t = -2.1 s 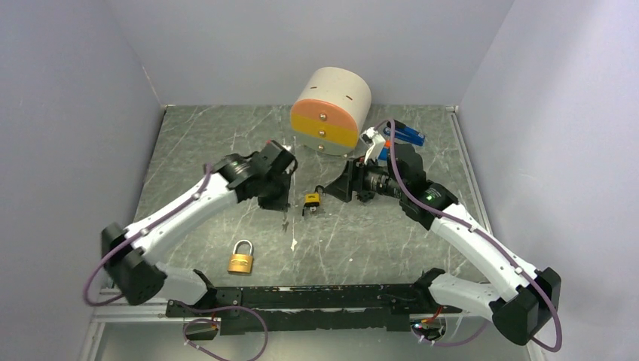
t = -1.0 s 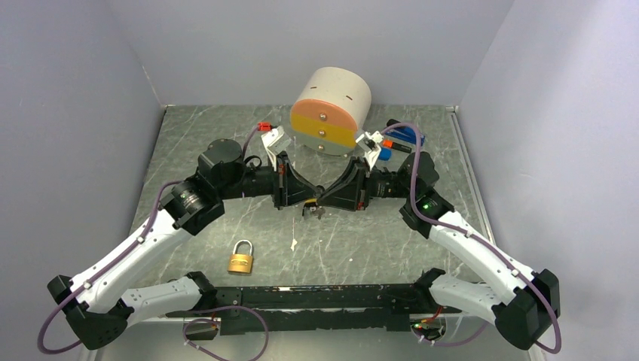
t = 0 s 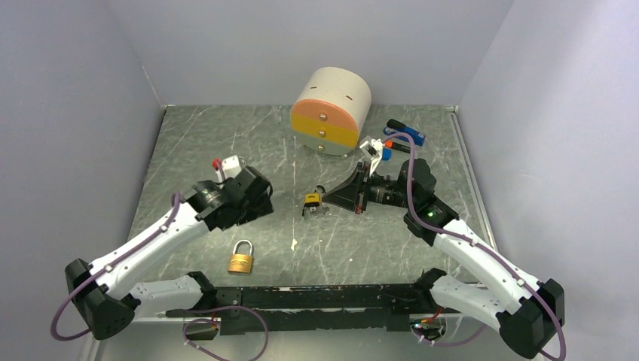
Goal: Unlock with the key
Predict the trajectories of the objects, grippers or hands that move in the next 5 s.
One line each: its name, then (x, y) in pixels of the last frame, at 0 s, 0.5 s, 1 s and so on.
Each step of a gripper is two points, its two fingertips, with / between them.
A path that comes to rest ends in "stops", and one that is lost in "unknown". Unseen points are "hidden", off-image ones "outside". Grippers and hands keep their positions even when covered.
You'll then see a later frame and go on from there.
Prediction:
large brass padlock: (241, 258) (241, 258) (245, 256) (248, 254) (250, 253) (252, 248) (268, 217) (270, 209) (273, 212) (274, 213) (279, 210)
robot's left gripper: (236, 218)/(265, 207) (231, 259)/(257, 245) (236, 264)/(254, 254) (240, 256)/(263, 239) (244, 245)/(256, 237) (251, 237)/(252, 236) (268, 208)/(268, 208) (270, 212)/(270, 212) (263, 216)/(286, 211) (272, 208)/(277, 207) (278, 208)/(281, 207)

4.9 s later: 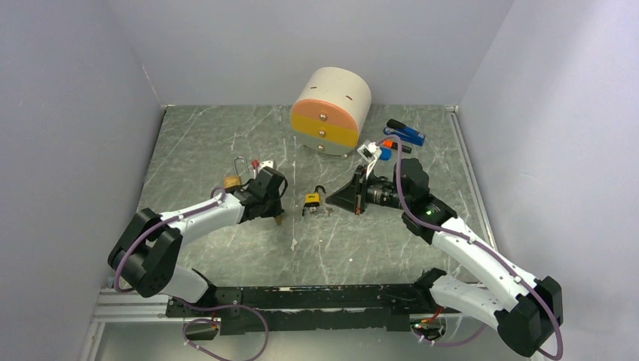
large brass padlock: (277, 214) (295, 169) (305, 167) (307, 169) (307, 170) (307, 170) (310, 172) (310, 173) (312, 173) (315, 163) (318, 159)
silver keys on a ring: (329, 207) (333, 199) (336, 206) (333, 202) (332, 200) (332, 200) (333, 203) (333, 203) (330, 196) (332, 186) (337, 180)
robot's left gripper: (276, 209)/(279, 209) (294, 167)/(296, 166) (309, 167)/(309, 166) (309, 170)/(309, 169) (309, 170)/(309, 169) (310, 172)/(310, 171) (312, 173)/(313, 172) (314, 175)/(314, 174) (317, 175)/(317, 174) (319, 166)/(319, 167) (323, 156)/(322, 158)
robot's right gripper: (327, 198)/(327, 198) (331, 188)/(331, 188) (333, 198)/(333, 198) (331, 191)/(331, 191) (328, 189)/(328, 189) (329, 191)/(329, 191) (331, 194)/(331, 194) (329, 194)/(329, 194) (326, 186)/(326, 186) (326, 180)/(326, 180) (333, 169)/(331, 170)

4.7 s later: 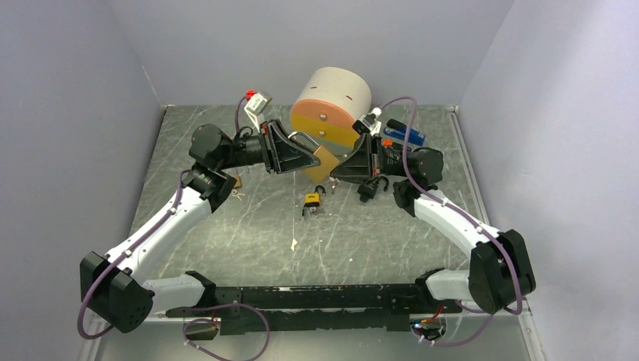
large brass padlock: (316, 159) (320, 160) (319, 159) (317, 165) (314, 173) (313, 184) (301, 194) (270, 222) (260, 220) (260, 217) (267, 219)
silver keys on a ring: (333, 182) (340, 178) (337, 179) (336, 178) (335, 181) (338, 194) (321, 198) (285, 221) (273, 216) (275, 214) (284, 218)
robot's left gripper: (321, 159)/(320, 160) (324, 155)/(324, 157) (324, 159)/(324, 160) (324, 159)/(324, 160) (304, 144)/(312, 148) (290, 164)/(299, 164) (251, 175)/(276, 169) (214, 177)/(239, 165) (215, 181)/(240, 169) (222, 180)/(248, 168) (225, 180)/(254, 167)
robot's right gripper: (329, 173)/(329, 173) (336, 151)/(334, 154) (334, 165)/(337, 158) (331, 161)/(330, 159) (328, 167)/(328, 167) (328, 177)/(328, 176) (315, 180)/(315, 180) (276, 217)/(278, 217) (258, 216)/(259, 217) (269, 206)/(270, 206) (274, 204)/(293, 205)

